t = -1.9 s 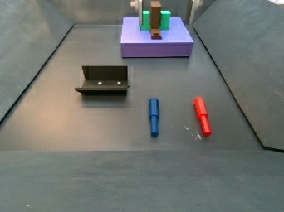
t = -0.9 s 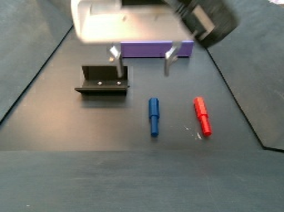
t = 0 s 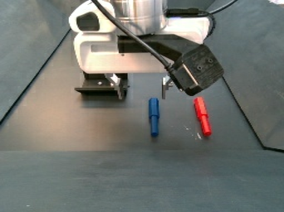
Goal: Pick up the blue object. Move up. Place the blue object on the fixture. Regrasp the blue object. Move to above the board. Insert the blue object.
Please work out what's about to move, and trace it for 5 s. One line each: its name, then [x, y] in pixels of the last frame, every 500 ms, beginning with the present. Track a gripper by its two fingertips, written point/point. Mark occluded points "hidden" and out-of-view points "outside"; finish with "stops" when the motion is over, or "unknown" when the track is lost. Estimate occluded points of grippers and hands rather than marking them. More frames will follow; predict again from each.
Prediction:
blue peg: [154, 116] [154, 116] [154, 116] [155, 117] [156, 116] [157, 116] [158, 116] [157, 109] [153, 97] [139, 86] [126, 70]
gripper: [122, 96]/[160, 96] [135, 103]/[171, 104] [135, 102]/[169, 102] [137, 105]/[170, 105] [146, 104]/[161, 104] [147, 104]/[162, 104] [149, 106]/[164, 105] [146, 95]/[162, 94] [145, 88]/[161, 88] [131, 75]/[148, 75] [118, 60]/[134, 61]

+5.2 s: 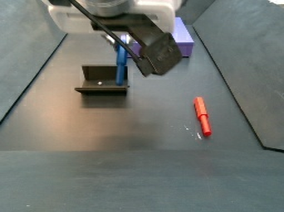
blue peg: [121, 62] [114, 50] [106, 59] [102, 67] [100, 69] [99, 68] stops
gripper: [114, 49]/[130, 50] [107, 36]/[122, 37] [99, 44]/[113, 45] [95, 52]/[109, 53] [96, 56]/[110, 58] [82, 56]/[113, 57] [72, 34]/[105, 37] [57, 24]/[92, 29] [51, 21]/[88, 28] [47, 18]/[85, 28] [48, 15]/[87, 26]

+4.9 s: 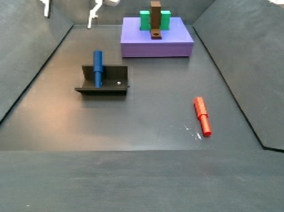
blue peg: [98, 68] [98, 68] [98, 68] [98, 68] [98, 68] [98, 68] [98, 68] [98, 68] [97, 67] [97, 66] [95, 55]
gripper: [47, 16]/[86, 27] [46, 14]/[86, 25] [49, 21]/[87, 26] [65, 40]/[99, 42] [77, 54]/[109, 55] [83, 63]/[114, 63] [83, 63]/[114, 63] [91, 63]/[106, 63] [90, 62]/[104, 62] [89, 60]/[103, 60] [90, 57]/[105, 57]

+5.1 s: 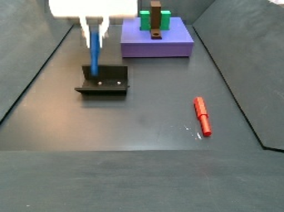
blue peg: [95, 52] [82, 1] hidden hidden hidden hidden hidden hidden hidden hidden [154, 5]
gripper: [88, 47]/[103, 47] outside outside outside outside outside outside outside outside outside outside

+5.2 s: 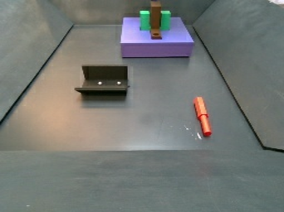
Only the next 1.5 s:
blue peg: [154, 5] [153, 9] [153, 12] hidden
gripper: outside [145, 1]/[155, 1] [146, 6]/[155, 5] [145, 10]/[154, 9]

